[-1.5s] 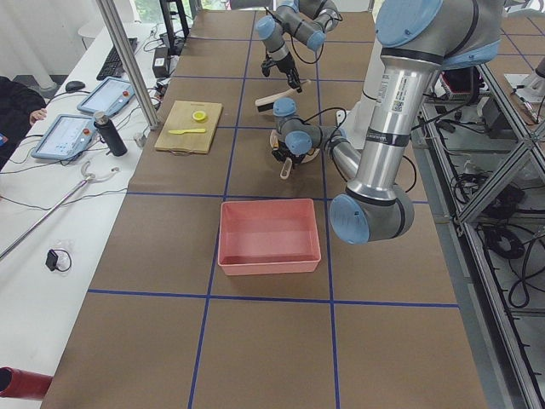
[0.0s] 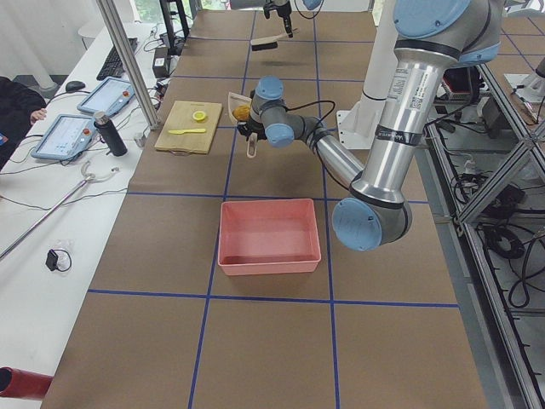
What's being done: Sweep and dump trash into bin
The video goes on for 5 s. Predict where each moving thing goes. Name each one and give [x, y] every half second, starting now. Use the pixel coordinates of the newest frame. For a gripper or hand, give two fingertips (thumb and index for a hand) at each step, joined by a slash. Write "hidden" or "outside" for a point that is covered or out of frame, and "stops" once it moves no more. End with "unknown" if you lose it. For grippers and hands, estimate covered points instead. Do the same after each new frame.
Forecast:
beige dustpan: [248, 118] [250, 151] [252, 185] [252, 213] [246, 224] [240, 235] [232, 226] [226, 218] [227, 215] [232, 205] [231, 182]
hand brush with black bristles: [271, 41] [274, 39] [278, 38] [280, 37] stops
yellow corn cob: hidden hidden hidden [267, 203] [277, 219] [286, 236] [287, 232] stops
round brown potato: [242, 112] [244, 145] [246, 179] [247, 203] hidden hidden hidden hidden hidden hidden hidden
tan ginger root: hidden hidden hidden [258, 178] hidden hidden hidden hidden [301, 233] stops
bystander's hand: [43, 110]/[46, 116] [43, 110]/[46, 116] [43, 110]/[46, 116] [43, 110]/[46, 116] [43, 110]/[46, 116] [43, 110]/[46, 116] [42, 107]/[44, 114] [25, 105]/[26, 113] [3, 103]/[3, 112] outside outside
robot's left gripper: [251, 141]/[251, 141] [242, 159]/[242, 159] [253, 202]/[253, 202] [269, 250]/[269, 250] [266, 275]/[266, 275] [244, 270]/[244, 270] [228, 255]/[228, 255] [221, 248]/[221, 248] [225, 248]/[225, 248] [237, 239]/[237, 239] [242, 213]/[242, 213]
robot's right gripper: [294, 40]/[294, 37] [301, 38]/[301, 35] [303, 37]/[303, 36] [303, 38]/[303, 36] [303, 39]/[303, 37] [303, 39]/[303, 38] [301, 38]/[300, 33] [296, 34]/[295, 29] [282, 17]/[282, 11] [277, 11]/[276, 4] [277, 11]/[277, 3]

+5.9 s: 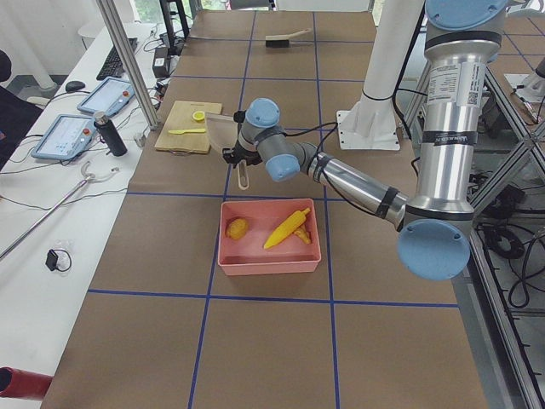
beige dustpan: [230, 142] [237, 132] [245, 131] [251, 134] [254, 138] stops
robot's left gripper: [239, 167]/[239, 167] [241, 150]/[241, 150] [251, 151]/[251, 151] [249, 150]/[249, 150] [250, 154]/[250, 154] [252, 156]/[252, 156] [254, 154]/[254, 154] [253, 154]/[254, 154] [246, 152]/[259, 152] [237, 143]/[257, 145] [222, 147]/[244, 149]
robot's right gripper: [277, 11]/[278, 2] [277, 11]/[278, 2] [278, 11]/[279, 3] [277, 11]/[278, 3] [273, 12]/[273, 4] [271, 12]/[271, 5] stops

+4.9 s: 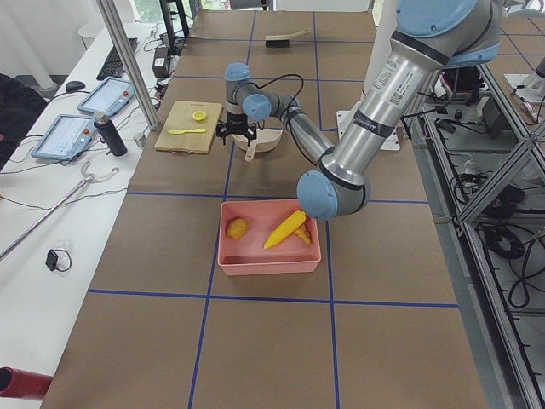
robot's left gripper: [226, 145]/[247, 146] [201, 164]/[225, 163] [195, 191]/[219, 182] [203, 234]/[226, 217] [232, 285]/[248, 258] [255, 298]/[262, 266] stops

